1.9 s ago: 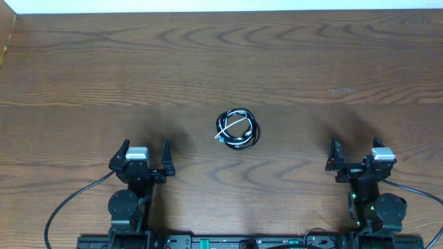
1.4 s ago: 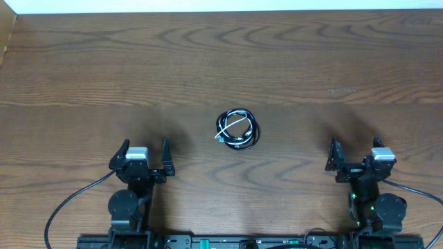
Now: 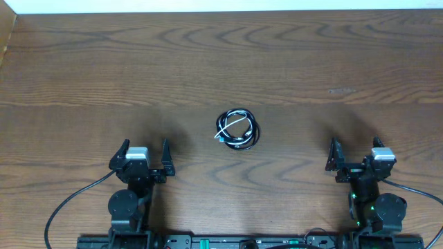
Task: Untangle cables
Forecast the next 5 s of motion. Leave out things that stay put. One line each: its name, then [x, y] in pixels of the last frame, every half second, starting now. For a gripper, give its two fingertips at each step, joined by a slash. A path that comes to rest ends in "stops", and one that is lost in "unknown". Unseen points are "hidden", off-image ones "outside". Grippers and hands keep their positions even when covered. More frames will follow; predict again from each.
robot's left gripper: [133, 141]/[169, 142] [133, 141]/[169, 142] [133, 141]/[169, 142] [133, 141]/[169, 142] [133, 141]/[169, 141] [133, 141]/[169, 142] [127, 139]/[165, 139] [136, 100]/[176, 110] [197, 97]/[226, 111] [219, 120]/[240, 131] [232, 114]/[233, 115]
robot's right gripper: [334, 138]/[372, 138] [334, 138]/[372, 138] [334, 138]/[372, 138] [334, 138]/[372, 138] [334, 138]/[372, 138] [334, 137]/[372, 137] [331, 136]/[370, 131] [327, 116]/[366, 106] [313, 96]/[344, 89] [305, 99]/[331, 94] [307, 98]/[328, 95]

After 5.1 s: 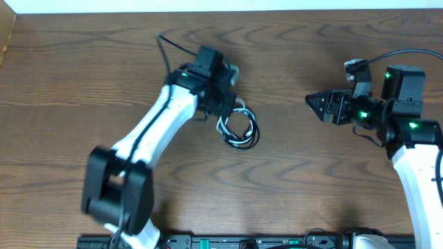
black cable: [239, 128] [227, 90] [237, 102] [234, 98] [231, 93] [237, 94] [249, 99] [262, 106] [271, 119] [251, 146] [244, 153]
white cable: [236, 124] [228, 87] [237, 89] [236, 84] [234, 78] [232, 82] [239, 89] [251, 97] [258, 114] [249, 136] [245, 141]
robot's left gripper: [233, 101]/[234, 102] [233, 69]/[234, 70] [233, 66]/[234, 66] [235, 65]/[236, 65] [235, 62]/[236, 62] [218, 55]/[219, 55] [161, 52]/[163, 52] [190, 75]/[195, 75] [232, 96]/[245, 99] [241, 104]/[253, 108] [240, 100]/[255, 106]
robot's right gripper: [306, 97]/[326, 95] [272, 92]/[288, 90] [243, 100]/[258, 94] [237, 102]/[251, 93] [230, 104]/[234, 99] [246, 97]/[246, 97] [275, 100]/[275, 100] [267, 105]/[268, 105] [270, 115]/[272, 115] [277, 122]/[296, 127] [299, 113]/[319, 121]

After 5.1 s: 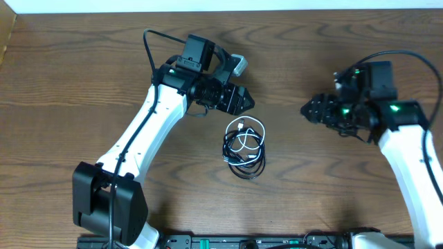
black cable: [244, 154] [244, 154] [244, 154] [244, 153] [244, 153] [246, 155] [249, 149] [254, 139] [254, 140] [253, 136] [255, 122]
white cable: [245, 141] [245, 141] [245, 141] [245, 141] [246, 142] [247, 142] [250, 137] [255, 127] [255, 128] [253, 124] [252, 112]
robot's left gripper: [239, 97]/[255, 104] [230, 100]/[247, 106] [227, 121]/[245, 126] [232, 132]/[245, 137] [232, 132]/[242, 136] [237, 136]/[244, 139] [242, 137]/[243, 137] [247, 117]/[253, 118] [248, 117]/[263, 121] [257, 126]/[258, 127] [260, 94]/[261, 94]
robot's right gripper: [304, 109]/[324, 117] [312, 113]/[332, 121] [315, 112]/[336, 120] [315, 108]/[339, 114] [316, 106]/[339, 112] [315, 106]/[339, 112] [315, 107]/[339, 114] [315, 104]/[338, 111] [314, 105]/[338, 111] [314, 109]/[338, 116] [301, 108]/[323, 113]

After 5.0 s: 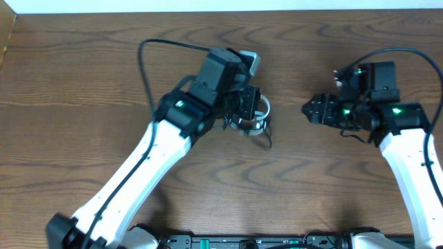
black cable: [252, 125] [257, 117] [250, 124] [231, 116] [219, 104] [238, 104] [247, 110] [256, 116] [270, 125] [284, 133] [286, 132]
white cable: [251, 116] [256, 106] [252, 116] [233, 94] [222, 97] [225, 96] [229, 99] [232, 103] [247, 122] [263, 144] [266, 142]
robot's left gripper: [260, 95]/[261, 95] [261, 89]/[262, 90] [260, 88]/[261, 88] [214, 63]/[216, 63] [195, 65]/[196, 65] [207, 68]/[208, 68] [221, 67]/[222, 67] [209, 70]/[210, 70] [173, 77]/[174, 77] [207, 89]/[208, 89] [246, 96]/[253, 98]
robot's right gripper: [304, 108]/[326, 113] [268, 102]/[286, 102] [261, 115]/[274, 119] [300, 125]/[305, 127] [296, 107]/[306, 110] [241, 92]/[255, 82] [218, 105]/[230, 89] [241, 100]/[241, 99] [281, 112]/[281, 112] [272, 112]/[288, 116] [301, 91]/[318, 99]

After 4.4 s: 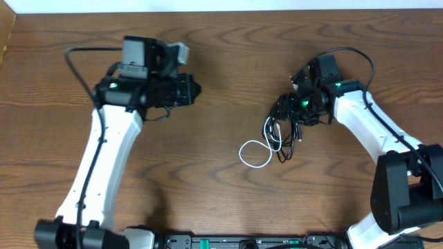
black cable: [284, 133] [286, 132] [288, 130] [289, 129] [287, 128] [283, 123] [282, 104] [285, 90] [287, 99] [285, 102] [285, 103]
white cable: [263, 144] [266, 142] [268, 140] [270, 139] [269, 136] [266, 127] [268, 112] [273, 102] [291, 109] stops
robot's left gripper: [201, 89]/[202, 89] [242, 95]/[247, 96] [265, 111]/[275, 114] [260, 118]/[271, 120] [271, 123]/[273, 124] [274, 108]/[275, 108] [271, 91]/[272, 91] [266, 71]/[268, 72] [213, 61]/[214, 61] [237, 78]/[249, 83] [278, 88]/[292, 97]
robot's right gripper: [271, 113]/[287, 117] [295, 91]/[312, 98] [317, 95]/[337, 104] [318, 96]/[337, 105] [318, 100]/[338, 108] [300, 98]/[319, 103] [281, 91]/[294, 94] [300, 99]/[304, 100] [308, 106]/[308, 106] [298, 109]/[298, 109] [297, 110]/[297, 110]

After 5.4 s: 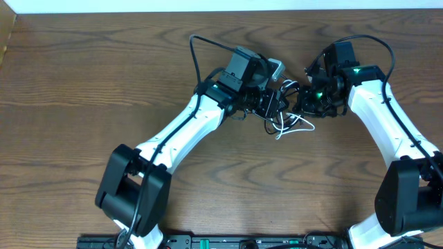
black cable: [283, 107] [285, 113] [255, 110] [249, 104] [265, 98] [263, 97] [260, 96] [250, 89] [249, 95] [263, 116] [263, 116]
white cable: [291, 113] [292, 113] [260, 109] [253, 103] [270, 95] [269, 95] [268, 94] [271, 97] [282, 108] [288, 113] [275, 117]
robot's left gripper: [277, 99]/[289, 105] [273, 104]/[275, 104] [248, 103]/[249, 103] [248, 102]/[248, 102] [262, 89]/[263, 89] [263, 89]/[263, 89] [263, 88]/[264, 88] [240, 79]/[241, 79] [221, 79]/[229, 78] [210, 82]/[221, 81] [221, 84]/[237, 85]
robot's right gripper: [296, 110]/[296, 110] [307, 110]/[307, 110] [345, 116]/[345, 116] [315, 97]/[329, 100] [281, 97]/[293, 98] [295, 91]/[298, 91] [287, 91]/[290, 92] [310, 110]/[310, 110] [328, 116]/[328, 116] [309, 93]/[309, 93] [311, 73]/[311, 73]

